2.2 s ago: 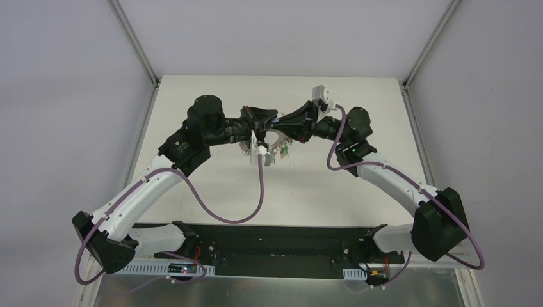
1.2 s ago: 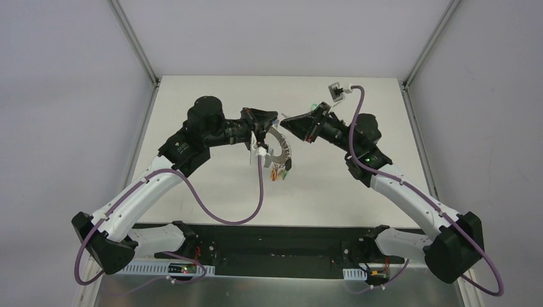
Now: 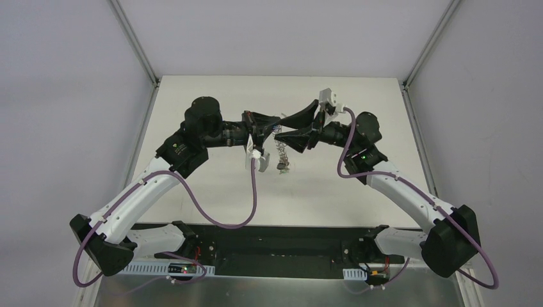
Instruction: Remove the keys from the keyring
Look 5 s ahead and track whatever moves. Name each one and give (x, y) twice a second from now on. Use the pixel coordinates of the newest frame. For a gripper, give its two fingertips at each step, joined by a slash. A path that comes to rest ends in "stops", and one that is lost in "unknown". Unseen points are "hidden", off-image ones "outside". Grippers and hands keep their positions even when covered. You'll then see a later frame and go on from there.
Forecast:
large metal keyring with tagged keys: (281, 148) (278, 150) (278, 151) (279, 151) (279, 151) (278, 147) (276, 141) (270, 147) (270, 146) (267, 147) (267, 149)
key with blue tag: (277, 129) (276, 129) (275, 129) (275, 129) (275, 129) (274, 128) (271, 125) (266, 128) stops
robot's left gripper: (281, 118)/(281, 120) (280, 119)/(280, 121) (279, 118)/(279, 120) (279, 118)/(279, 120) (279, 118)/(279, 120) (279, 118)/(279, 119) (274, 115)/(274, 117) (269, 118)/(269, 120) stops
robot's right gripper: (275, 135)/(278, 122) (275, 135)/(276, 127) (278, 143)/(278, 136) (278, 138)/(278, 137) (275, 138)/(276, 134) (270, 141)/(270, 135) (267, 135)/(269, 129) (272, 139)/(276, 132) (266, 146)/(270, 138) (262, 141)/(266, 133) (263, 134)/(264, 132)

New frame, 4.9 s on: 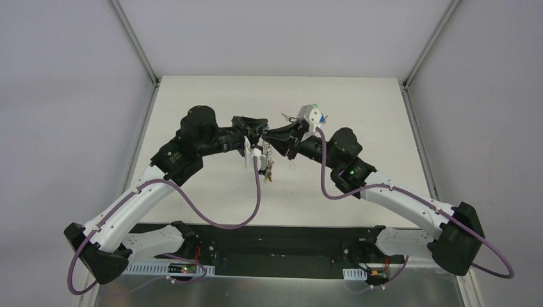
large metal keyring with tagged keys: (266, 149) (271, 149) (273, 141) (255, 161) (263, 163) (256, 164) (270, 161) (271, 160) (272, 161) (274, 160) (268, 159)
key with blue tag: (266, 129) (266, 129) (265, 135) (261, 142) (261, 146) (262, 146) (264, 145) stops
robot's left gripper: (268, 120)/(268, 121) (268, 120)/(268, 121) (265, 129)/(265, 130) (262, 134)/(262, 136) (264, 139)/(264, 140) (265, 138)/(265, 140) (266, 137)/(266, 138) (270, 135)/(270, 137) stops
robot's right gripper: (262, 135)/(264, 132) (269, 132)/(269, 131) (277, 128)/(277, 128) (280, 135)/(288, 128) (271, 150)/(277, 139) (268, 150)/(273, 139) (276, 144)/(282, 130) (272, 153)/(274, 134) (269, 150)/(269, 140) (266, 153)/(266, 137) (268, 150)/(270, 133)

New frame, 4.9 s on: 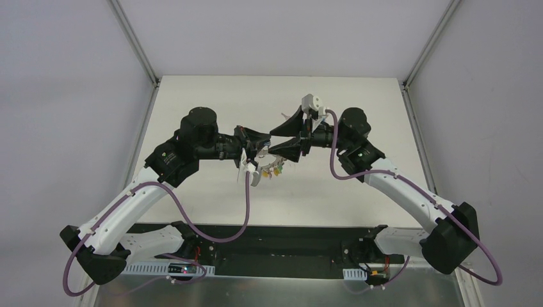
large metal keyring with tagged keys: (268, 159) (268, 160) (272, 156) (274, 153) (272, 155) (277, 145) (322, 150) (356, 155) (370, 149) (364, 134) (363, 129)
key with blue tag: (266, 143) (266, 143) (267, 142) (267, 141) (264, 142) (264, 145) hidden hidden (301, 119) stops
robot's left gripper: (271, 135)/(271, 137) (271, 135)/(271, 137) (272, 134)/(271, 136) (272, 133)/(272, 135) (268, 133)/(268, 134) (265, 142)/(265, 143) (271, 127)/(271, 128) (285, 102)/(296, 105) (257, 105)/(281, 108) (210, 103)/(239, 104) (160, 80)/(196, 75)
robot's right gripper: (268, 149)/(269, 133) (273, 151)/(275, 133) (268, 156)/(268, 142) (265, 149)/(265, 149) (270, 143)/(270, 143) (280, 122)/(280, 122) (321, 133)/(321, 133) (357, 137)/(358, 137) (380, 120)/(380, 120) (375, 76)/(406, 85) (416, 74)/(449, 87)

